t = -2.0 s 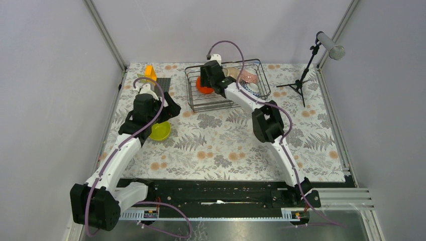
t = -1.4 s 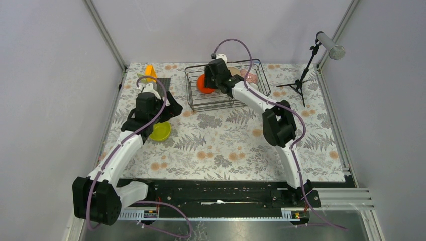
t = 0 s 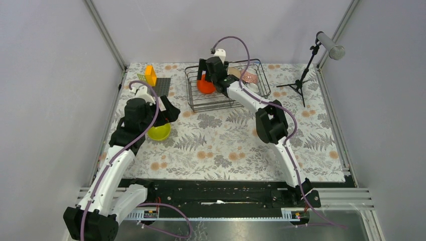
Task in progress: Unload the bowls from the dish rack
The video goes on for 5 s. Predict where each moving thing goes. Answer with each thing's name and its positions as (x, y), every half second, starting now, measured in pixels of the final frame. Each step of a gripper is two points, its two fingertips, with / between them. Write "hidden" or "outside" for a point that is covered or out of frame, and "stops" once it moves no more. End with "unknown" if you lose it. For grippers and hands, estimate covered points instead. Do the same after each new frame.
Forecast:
robot's left gripper: (162, 115)/(179, 110) (157, 119)/(174, 113) (161, 116)/(178, 111) (167, 112)/(183, 107) (169, 108)/(185, 103) (173, 105)/(188, 100) (179, 103)/(192, 98) (183, 100)/(191, 97) (182, 100)/(192, 97) (173, 94)/(187, 90) (168, 99)/(183, 94)

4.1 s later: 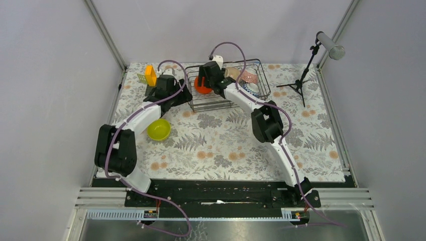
robot's left gripper: (181, 100)/(191, 96) (172, 95)/(186, 90) (168, 99)/(183, 95) (167, 106)/(184, 102) (165, 114)/(181, 109) (165, 116)/(182, 112) (166, 114)/(182, 111) (168, 111)/(184, 108) (169, 111)/(185, 107) stops
robot's right gripper: (200, 81)/(214, 82) (201, 82)/(216, 83) (200, 80)/(216, 81) (200, 80)/(217, 81) (200, 74)/(216, 77) (199, 84)/(215, 86) (195, 82)/(212, 82) (192, 85)/(209, 85) (195, 83)/(212, 83) (195, 71)/(211, 71) (200, 79)/(212, 79)

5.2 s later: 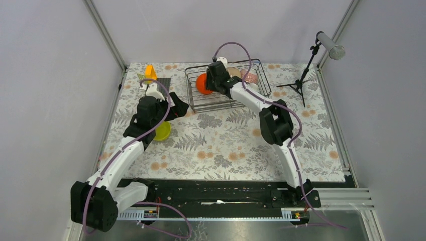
wire dish rack: (228, 86) (228, 86) (228, 86) (228, 86) (229, 86) (232, 90) (237, 95) (236, 95) (236, 93) (234, 90) (233, 89)
orange bowl: (205, 84) (205, 85) (206, 85) (206, 85) (206, 85) (208, 90) (212, 97) (212, 97) (212, 95) (211, 93) (208, 91)
blue and white patterned bowl: (250, 91) (250, 91) (250, 91) (250, 91) (250, 91) (255, 93) (260, 94) (260, 94) (260, 93) (258, 91) (256, 89)
robot's left gripper: (172, 109)/(188, 105) (173, 107)/(189, 103) (179, 105)/(193, 99) (185, 100)/(194, 96) (190, 98)/(190, 98) (196, 107)/(196, 106) (202, 115)/(210, 110) (193, 110)/(202, 104) (193, 108)/(201, 103) (201, 109)/(204, 107) (202, 106)/(203, 106)
robot's right gripper: (206, 86)/(213, 87) (206, 87)/(215, 87) (197, 78)/(213, 81) (203, 84)/(217, 91) (206, 79)/(221, 85) (211, 85)/(226, 92) (212, 92)/(226, 98) (213, 93)/(226, 97) (211, 93)/(225, 98) (210, 91)/(223, 96) (208, 87)/(219, 94)

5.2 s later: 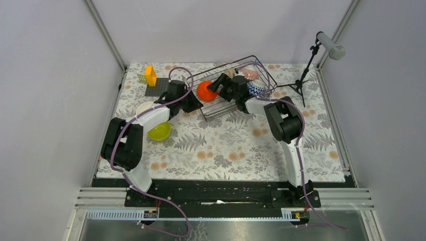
robot's left gripper: (202, 106)/(203, 106) (202, 106)/(203, 106) (202, 106)/(203, 106) (202, 106)/(203, 106) (203, 107)/(204, 106) (203, 107)/(204, 106) (203, 107)/(204, 106) (203, 108)/(204, 107) (200, 109)/(207, 107) (196, 104)/(206, 101) (193, 100)/(203, 96)
robot's right gripper: (208, 87)/(218, 93) (206, 88)/(214, 92) (208, 84)/(219, 87) (203, 84)/(215, 86) (206, 87)/(219, 89) (213, 86)/(227, 88) (220, 80)/(236, 82) (234, 69)/(250, 72) (234, 74)/(250, 78) (233, 77)/(248, 80) (232, 77)/(247, 81)

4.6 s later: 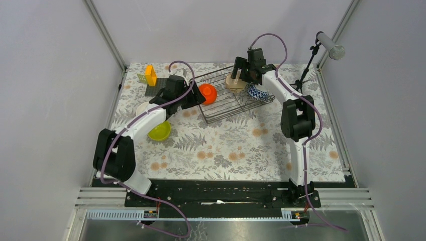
beige bowl: (236, 83) (236, 83) (236, 83) (235, 82) (229, 78) (223, 73) (215, 68) (197, 70) (193, 69) (190, 70) (181, 84)
robot's left gripper: (195, 102)/(205, 99) (193, 99)/(203, 96) (192, 100)/(202, 96) (191, 99)/(201, 95) (190, 99)/(200, 95) (188, 96)/(200, 91) (178, 84)/(185, 75) (184, 74)/(185, 67) (186, 70)/(184, 66) (186, 66)/(186, 66) (187, 78)/(187, 78)
robot's right gripper: (232, 77)/(247, 81) (232, 77)/(248, 82) (232, 79)/(247, 83) (232, 79)/(243, 82) (229, 79)/(241, 83) (225, 76)/(235, 82) (218, 64)/(223, 72) (203, 66)/(204, 75) (201, 64)/(201, 74) (200, 60)/(197, 74) (199, 70)/(204, 80)

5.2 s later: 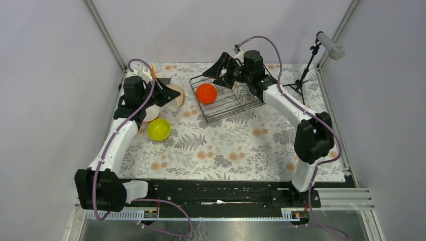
beige bowl: (173, 96) (173, 106) (168, 109) (165, 112) stops
robot's left gripper: (179, 93)/(179, 93) (184, 103)/(184, 103) (181, 108)/(181, 108) (177, 113)/(177, 113) (173, 113)/(182, 113) (174, 106)/(187, 104) (175, 112)/(190, 108) (174, 110)/(190, 106) stops
robot's right gripper: (203, 74)/(213, 81) (210, 81)/(224, 84) (216, 77)/(232, 79) (224, 77)/(242, 74) (237, 79)/(254, 75) (239, 80)/(254, 70) (239, 77)/(251, 64) (242, 84)/(252, 70) (246, 81)/(256, 68) (247, 80)/(257, 67) (248, 78)/(257, 66)

